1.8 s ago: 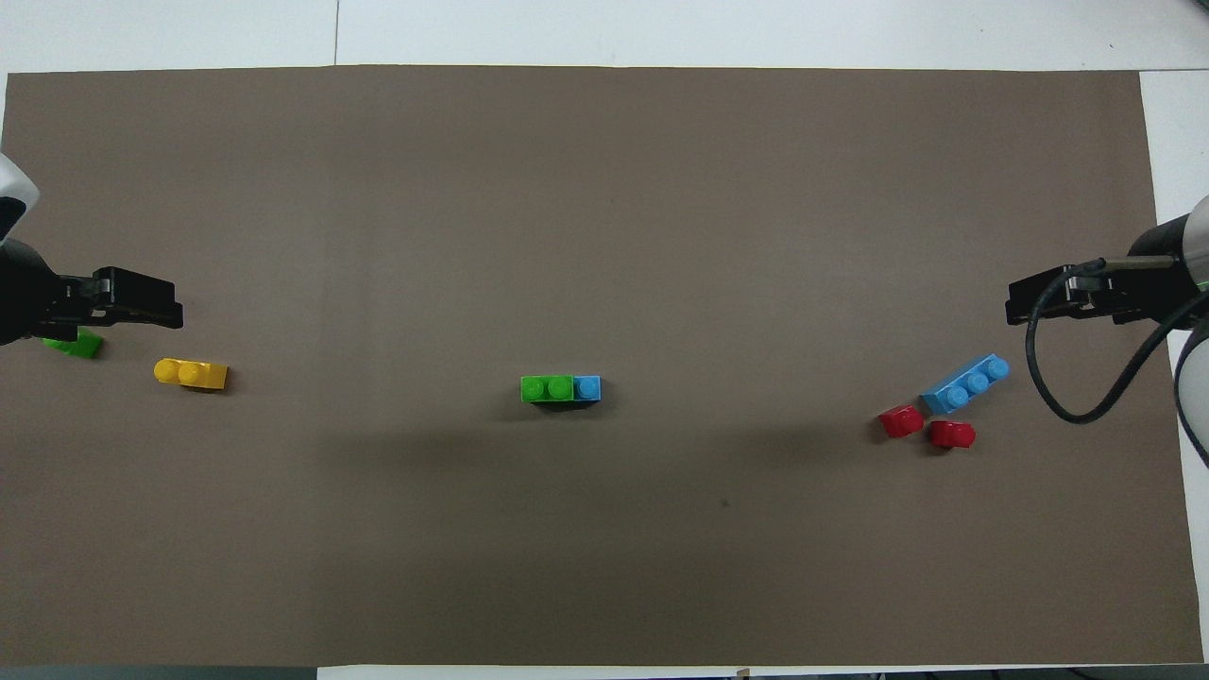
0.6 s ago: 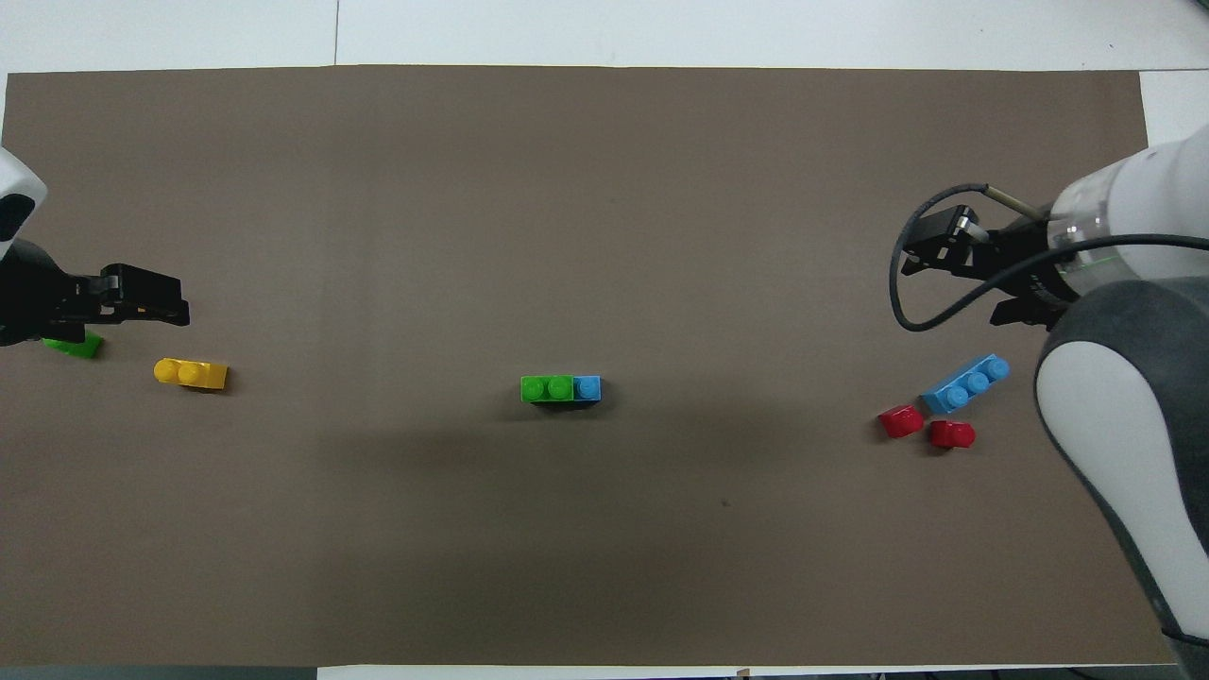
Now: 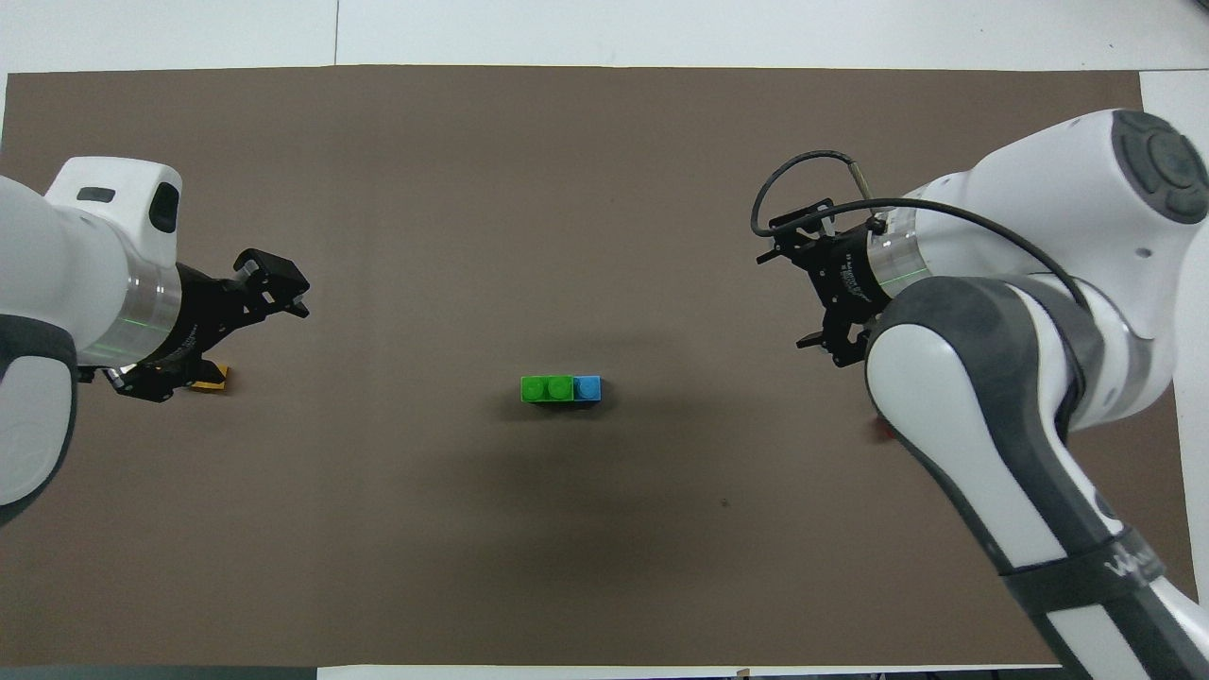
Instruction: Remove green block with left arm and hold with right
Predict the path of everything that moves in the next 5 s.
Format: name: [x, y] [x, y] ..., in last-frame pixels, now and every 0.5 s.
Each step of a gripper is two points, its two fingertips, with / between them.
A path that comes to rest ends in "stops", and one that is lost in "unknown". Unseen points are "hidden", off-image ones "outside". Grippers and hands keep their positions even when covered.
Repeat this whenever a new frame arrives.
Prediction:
green toy brick: [548, 389] [548, 389] [548, 389] [548, 389] [548, 389] [548, 390] [548, 391] [548, 391] [549, 389] [550, 387] [517, 376]
robot's left gripper: [293, 307]/[214, 367] [394, 304]/[360, 390] [485, 325]/[478, 409] [524, 346]/[529, 423] [525, 351]/[536, 424] [522, 349]/[534, 420] [521, 354]/[533, 424] [524, 356]/[536, 425] [526, 365]/[533, 410] [532, 374]/[535, 399] [515, 363]/[518, 390]
robot's right gripper: [804, 336]/[766, 260] [704, 385]/[680, 313] [653, 408]/[643, 337] [619, 411]/[618, 342] [598, 427]/[595, 360] [587, 417]/[589, 367] [585, 403]/[585, 379] stops

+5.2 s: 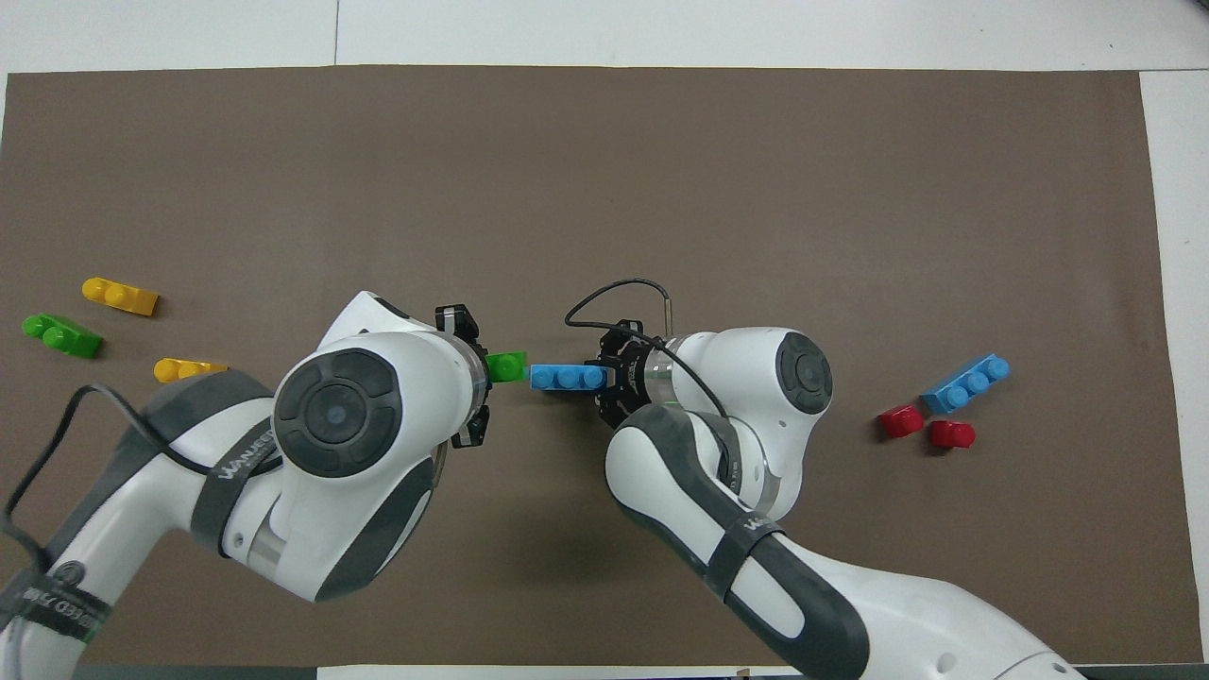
green toy brick: [497, 368] [352, 347] [236, 335] [214, 316] [225, 286] [235, 277] stops
long blue toy brick: [569, 378] [727, 300] [849, 297] [870, 306] [867, 306] [860, 309] stops
robot's left gripper: [473, 351]/[477, 380] [330, 326]/[330, 357] [211, 315]/[203, 346] [201, 294]/[191, 320] [213, 265]/[203, 288] [226, 254]/[216, 275] [231, 234]/[203, 280] [217, 207]/[167, 259] [203, 223]/[130, 263] [158, 275]/[61, 292] [153, 307]/[49, 313]
robot's right gripper: [591, 388]/[592, 363] [751, 312]/[748, 286] [865, 306]/[859, 280] [886, 317]/[880, 293] [877, 315]/[871, 291] [873, 318]/[868, 295] [875, 331]/[865, 288] [903, 337]/[879, 274] [971, 349]/[913, 292] [1066, 356]/[974, 330] [1090, 328]/[992, 332]

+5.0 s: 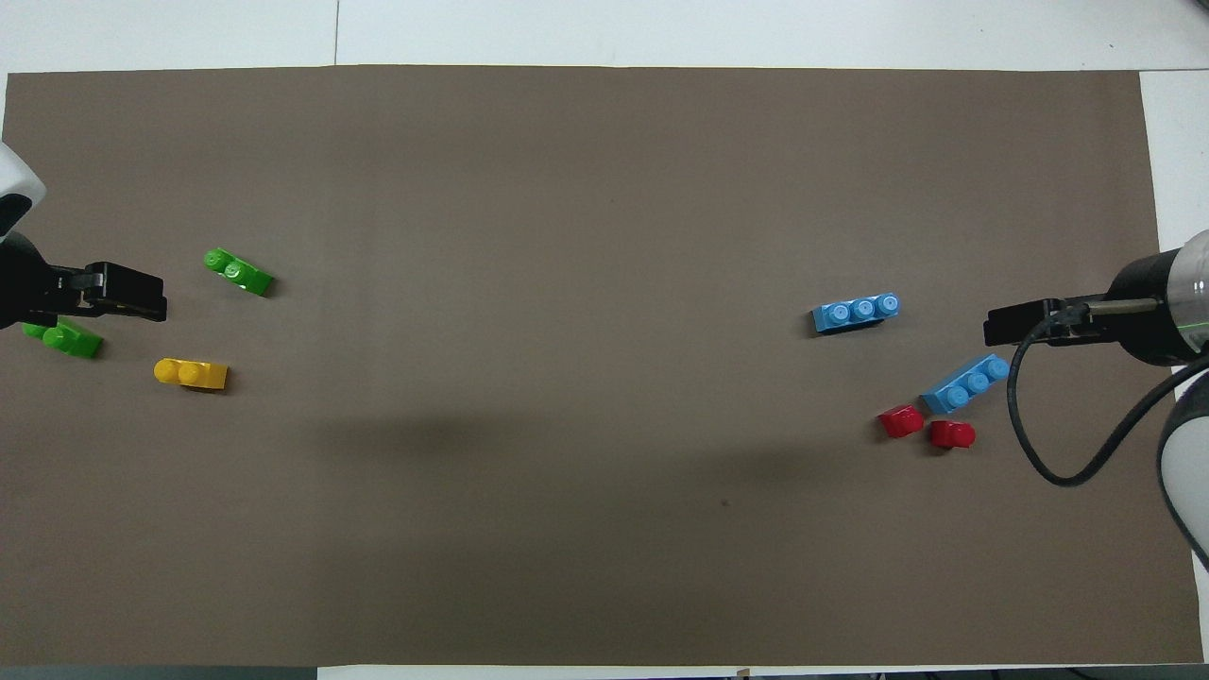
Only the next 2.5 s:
robot's right gripper: [1091, 328]/[992, 332] [1093, 329]/[995, 333] [1109, 310]/[1009, 315] [1111, 304]/[1011, 308] [1120, 301]/[1019, 308] [1120, 300]/[1019, 309]

